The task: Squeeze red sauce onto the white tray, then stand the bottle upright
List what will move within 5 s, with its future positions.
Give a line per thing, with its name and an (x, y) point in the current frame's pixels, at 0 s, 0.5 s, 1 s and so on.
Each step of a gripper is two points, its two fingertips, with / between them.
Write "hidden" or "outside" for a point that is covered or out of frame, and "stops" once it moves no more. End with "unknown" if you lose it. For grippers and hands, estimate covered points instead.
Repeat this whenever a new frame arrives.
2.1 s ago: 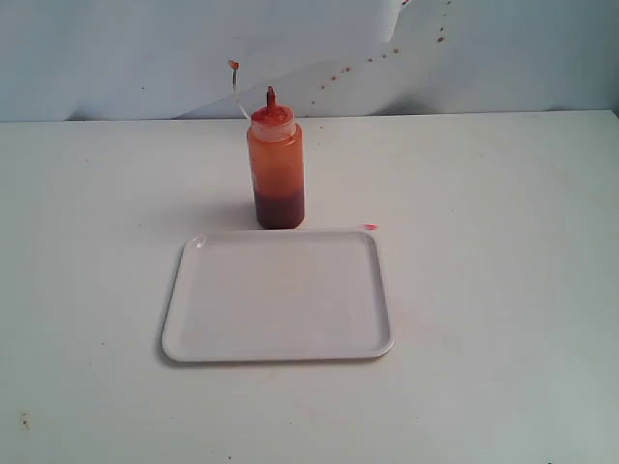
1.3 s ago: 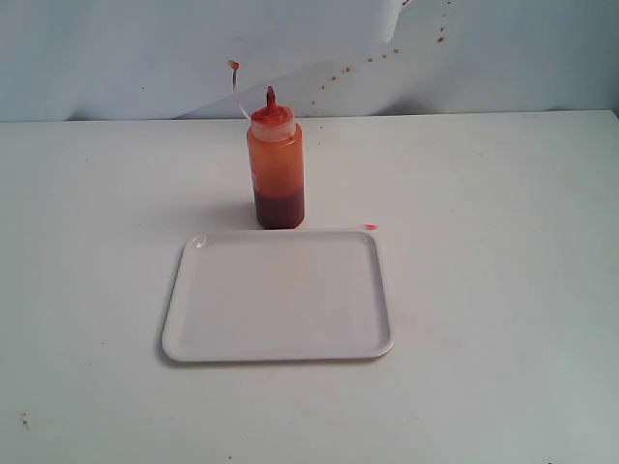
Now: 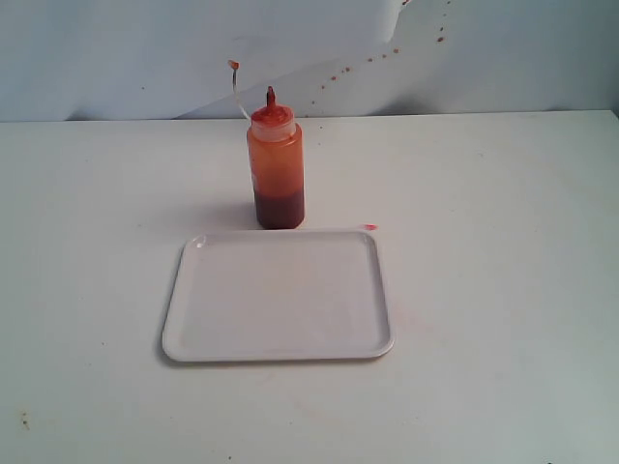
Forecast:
robot's left gripper: outside outside outside outside outside outside outside outside outside outside (119, 233)/(119, 233)

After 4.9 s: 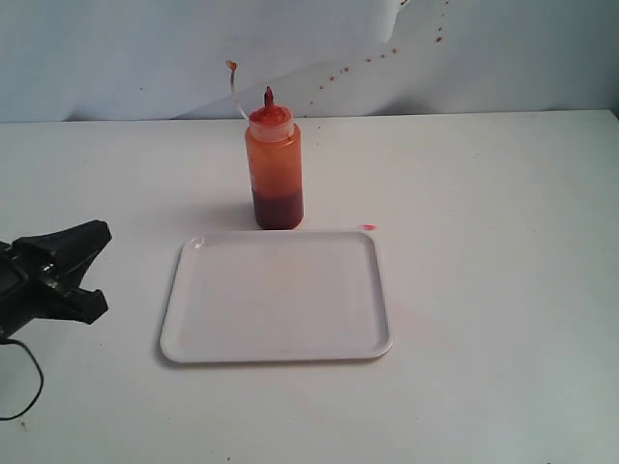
robot's left gripper: (102, 227)/(102, 227) (137, 226)/(137, 226) (137, 226)/(137, 226) (152, 203)/(156, 205) (136, 177)/(192, 203) (137, 171)/(193, 195) (209, 178)/(252, 215) (239, 170)/(277, 210) (251, 170)/(285, 208) (250, 171)/(284, 214) (270, 173)/(302, 220)

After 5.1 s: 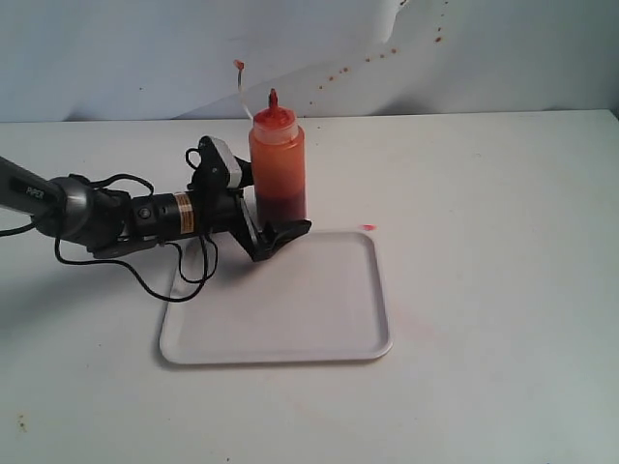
red sauce squeeze bottle: (279, 169) (278, 168) (278, 168) (278, 168) (278, 168) (277, 168) (276, 167) (274, 166) (274, 164) (275, 163) (246, 158)
robot's left gripper: (277, 176)/(309, 224) (270, 173)/(307, 216) (268, 173)/(306, 212) (266, 171)/(305, 209) (266, 171)/(305, 210) (269, 168)/(307, 207) (272, 176)/(308, 216) (278, 176)/(314, 215) (279, 177)/(306, 202) (288, 178)/(311, 209) (262, 155)/(279, 186)

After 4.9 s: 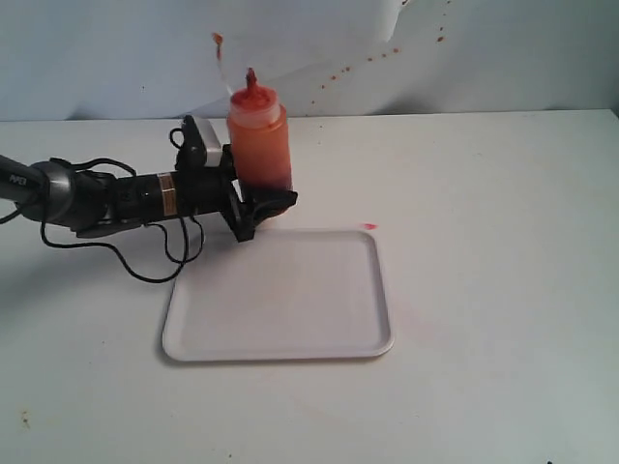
red sauce squeeze bottle: (261, 153) (205, 172) (149, 191) (104, 212) (77, 235) (73, 216) (122, 203) (167, 208) (167, 208) (167, 210) (172, 212)
robot's left gripper: (279, 164)/(298, 197) (242, 147)/(259, 180) (195, 190)/(225, 228) (102, 220)/(153, 253) (92, 253)/(144, 290) (90, 224)/(143, 260) (119, 205)/(166, 238) (153, 202)/(197, 242) (158, 203)/(200, 246) (159, 205)/(200, 248) (164, 209)/(204, 253)

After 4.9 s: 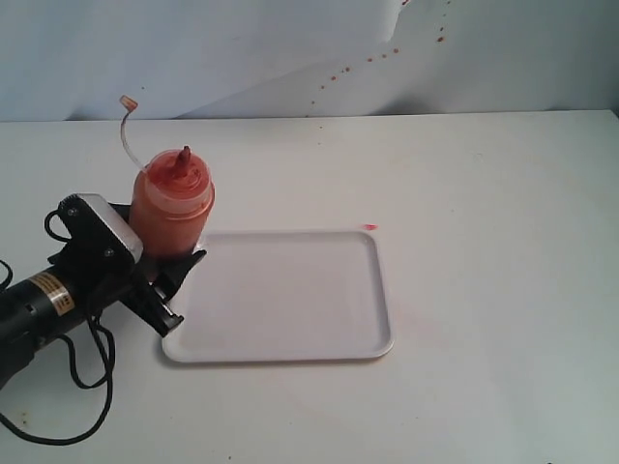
red sauce squeeze bottle: (170, 213) (178, 212) (175, 160) (179, 126) (186, 112) (195, 125) (202, 135) (206, 141) (208, 142) stops
robot's left gripper: (162, 208)/(203, 252) (164, 185)/(199, 236) (155, 117)/(188, 170) (140, 83)/(164, 136) (161, 42)/(163, 90) (193, 58)/(182, 95) (198, 61)/(185, 96) (210, 71)/(196, 103) stops
robot's right gripper: outside outside outside (482, 251)/(482, 251) (390, 73)/(390, 73) (290, 84)/(317, 77) (224, 146)/(276, 117) (199, 179)/(251, 143) (205, 174)/(241, 146) (205, 173)/(241, 146) (197, 173)/(254, 132)

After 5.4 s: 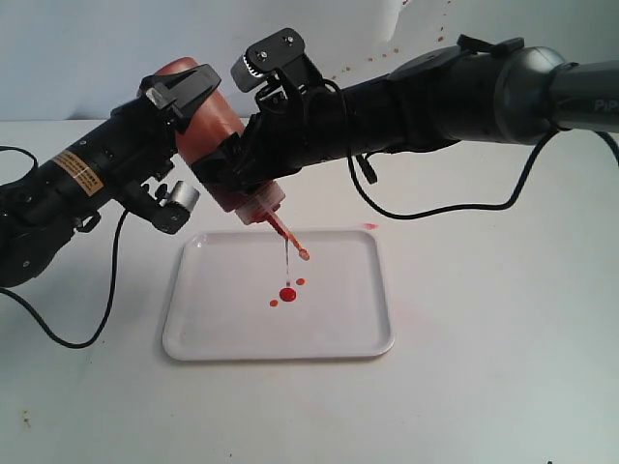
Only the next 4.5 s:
red sauce squeeze bottle: (215, 141) (215, 141) (214, 141) (214, 140) (215, 141) (205, 150) (186, 163) (174, 171) (179, 174) (210, 188)
robot's left gripper: (214, 72)/(199, 104) (214, 72)/(199, 104) (213, 71)/(198, 103) (212, 71)/(198, 103) (212, 73)/(197, 105) (202, 75)/(194, 113) (157, 105)/(184, 158) (167, 171)/(209, 214) (169, 178)/(213, 210) (216, 194)/(252, 230)
robot's right gripper: (201, 170)/(237, 143) (200, 172)/(236, 145) (188, 180)/(242, 135) (206, 154)/(257, 93) (262, 145)/(314, 74) (315, 48)/(320, 44) (527, 140)/(527, 140) (500, 181)/(501, 181) (428, 166)/(428, 166) (393, 163)/(393, 163)

